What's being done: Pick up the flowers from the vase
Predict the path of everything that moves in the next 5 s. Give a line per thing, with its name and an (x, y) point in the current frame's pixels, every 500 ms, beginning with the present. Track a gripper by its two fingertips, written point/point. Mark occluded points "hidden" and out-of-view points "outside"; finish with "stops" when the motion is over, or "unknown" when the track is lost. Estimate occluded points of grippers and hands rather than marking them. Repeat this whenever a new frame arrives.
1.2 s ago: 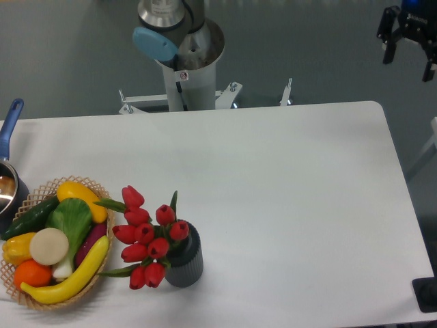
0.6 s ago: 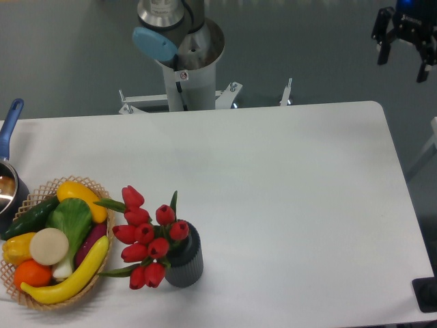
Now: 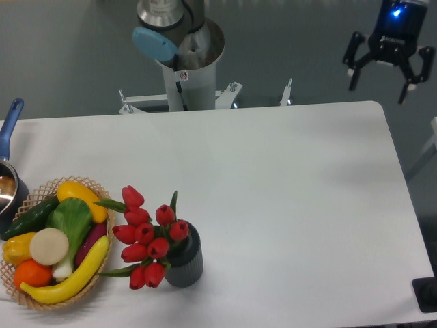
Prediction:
gripper: (401, 100)/(355, 88) (348, 136)/(303, 117) (294, 176)/(255, 151) (241, 209)/(208, 179) (213, 222)/(184, 189) (203, 235)/(174, 201) (190, 247)/(164, 211) (183, 250)/(158, 214) (172, 253)/(153, 224) (166, 248)/(155, 231) (169, 246)/(158, 229)

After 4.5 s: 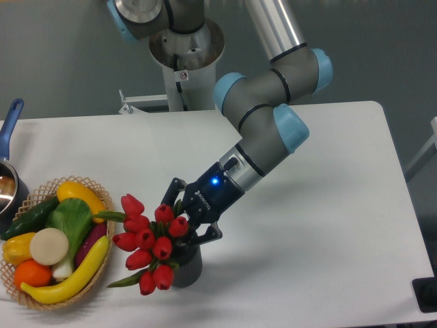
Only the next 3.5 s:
red tulip bouquet: (151, 243) (152, 237) (152, 227) (157, 208) (177, 186) (286, 167) (350, 162) (386, 160)
gripper: (166, 248)/(155, 231) (169, 246)/(158, 229) (166, 232)/(152, 215) (166, 219)/(150, 200) (183, 200)/(163, 181) (284, 181)/(260, 165) (373, 175)/(347, 163) (385, 173)/(359, 162)

